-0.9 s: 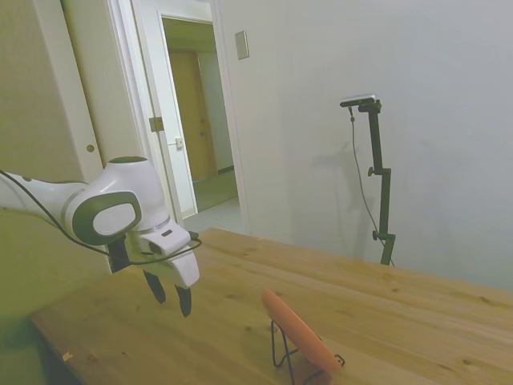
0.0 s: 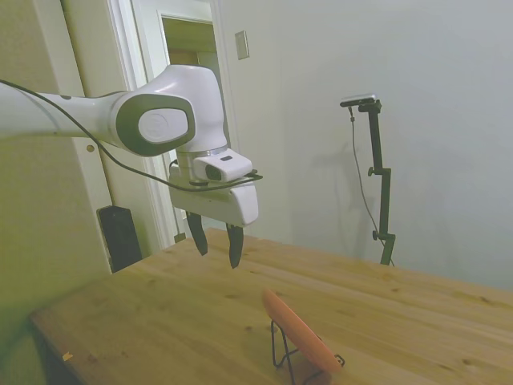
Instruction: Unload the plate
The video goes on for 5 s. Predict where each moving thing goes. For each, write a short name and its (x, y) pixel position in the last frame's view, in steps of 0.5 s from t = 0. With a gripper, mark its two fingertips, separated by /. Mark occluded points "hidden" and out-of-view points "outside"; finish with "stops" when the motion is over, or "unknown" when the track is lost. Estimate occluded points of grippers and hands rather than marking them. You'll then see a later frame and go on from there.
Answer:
orange plate: (302, 330) (302, 330) (302, 330) (302, 330) (302, 330) (302, 331) (303, 333) (304, 335) (308, 341) (320, 315) (325, 259)
black wire plate stand: (303, 356) (303, 356) (303, 356) (303, 356) (303, 356) (303, 356) (303, 357) (302, 357) (310, 358) (320, 357) (322, 357)
gripper: (235, 264)/(207, 252) (281, 265)/(240, 256) (302, 281)/(256, 274) (317, 293)/(271, 286) (293, 303)/(252, 291) (284, 304)/(244, 290) (278, 305)/(247, 295) (272, 307)/(258, 302) (276, 306)/(275, 306) (287, 283)/(287, 283) (295, 223)/(295, 223)

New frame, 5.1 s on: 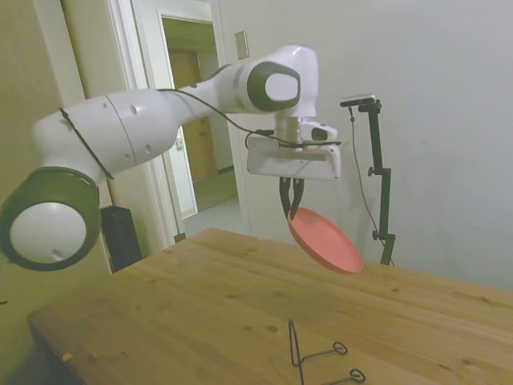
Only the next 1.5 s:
orange plate: (325, 240) (331, 263) (336, 287) (339, 301)
gripper: (292, 217)/(292, 217) (301, 256)/(301, 256) (309, 277)/(309, 277) (311, 287)/(311, 287)

